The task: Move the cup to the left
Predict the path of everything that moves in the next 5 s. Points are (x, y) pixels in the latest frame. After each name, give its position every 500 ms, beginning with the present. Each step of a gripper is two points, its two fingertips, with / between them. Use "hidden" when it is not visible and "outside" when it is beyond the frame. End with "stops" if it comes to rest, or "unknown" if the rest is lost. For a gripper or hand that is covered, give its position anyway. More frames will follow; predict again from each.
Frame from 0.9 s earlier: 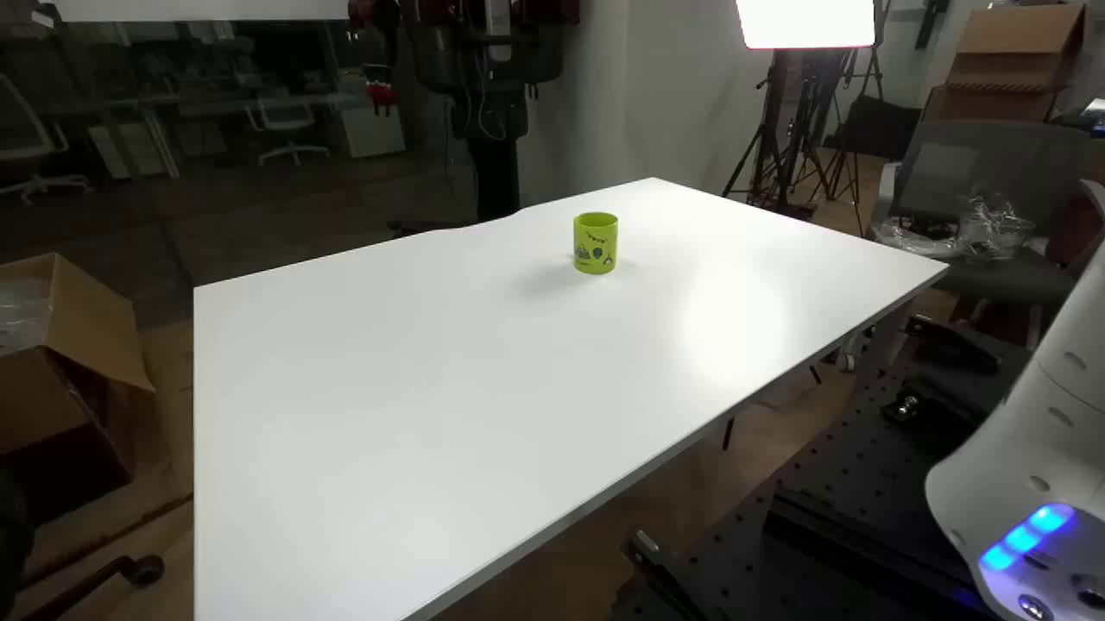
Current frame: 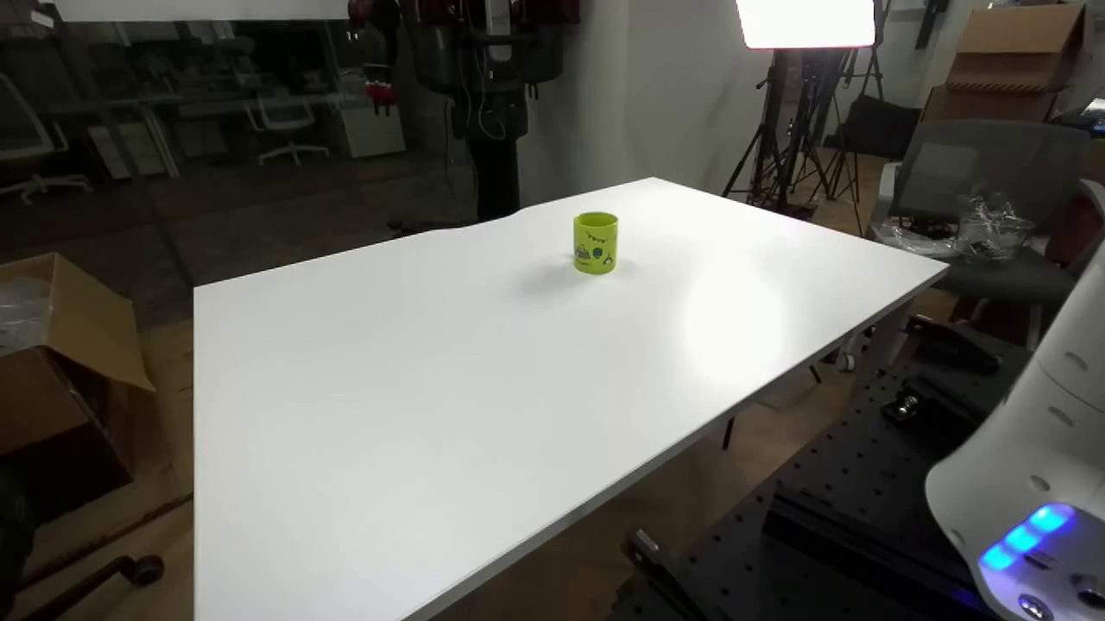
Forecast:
gripper: outside outside outside/(787, 6) (759, 7)/(762, 27) (707, 44)/(700, 64) (676, 76)/(670, 95) (614, 95)/(616, 117) (587, 107)/(586, 127) (603, 149)/(595, 163) (615, 163)/(608, 180) (624, 171)/(617, 192)

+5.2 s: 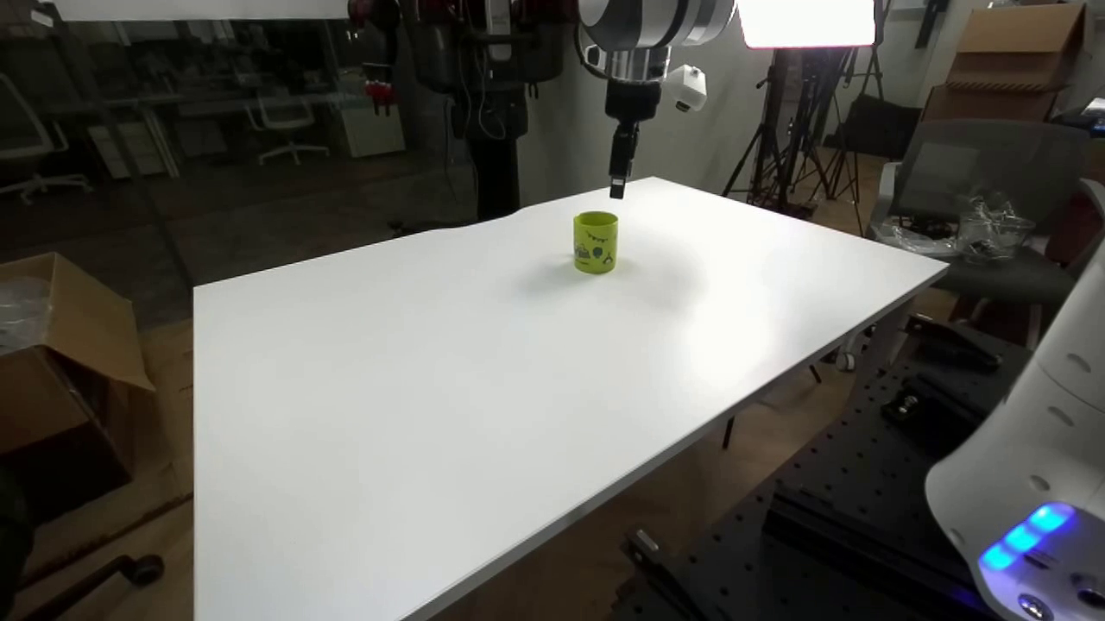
lime green printed cup: (596, 243) (596, 243) (596, 243) (596, 243) (595, 241) (596, 236) (576, 241) (518, 260) (456, 283) (464, 283) (464, 283)
gripper: (623, 175)/(616, 196) (611, 191)/(613, 212) (603, 211)/(611, 229) (592, 228)/(602, 245) (595, 235)/(599, 245) (598, 235)/(599, 238) (586, 238)/(587, 241) (510, 262)/(511, 264) (459, 282)/(460, 285) (470, 275)/(475, 283) (467, 255)/(480, 273)

